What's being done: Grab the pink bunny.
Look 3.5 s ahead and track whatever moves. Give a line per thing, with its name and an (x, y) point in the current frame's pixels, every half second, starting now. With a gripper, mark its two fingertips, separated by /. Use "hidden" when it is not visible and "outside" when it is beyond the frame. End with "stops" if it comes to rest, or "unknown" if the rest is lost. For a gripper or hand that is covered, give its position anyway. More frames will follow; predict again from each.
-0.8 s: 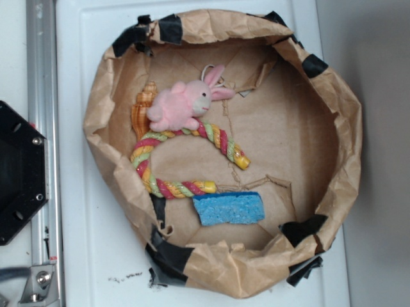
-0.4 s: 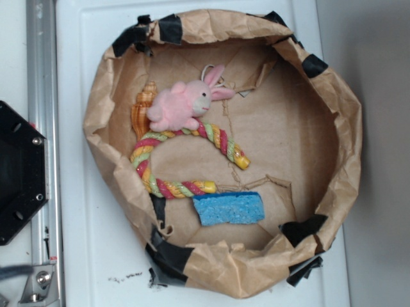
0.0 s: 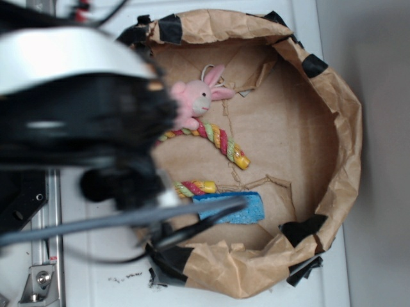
pink plush bunny: (184, 104) (184, 104) (185, 103) (186, 102) (186, 101) (185, 99) (203, 116) (228, 137)
black robot gripper: (119, 109)/(154, 176) (169, 90)/(207, 148) (201, 78)/(237, 126) (204, 78)/(230, 112) (207, 78)/(222, 99) (209, 77)/(215, 87) (236, 96)/(243, 106) (268, 120)/(275, 130)

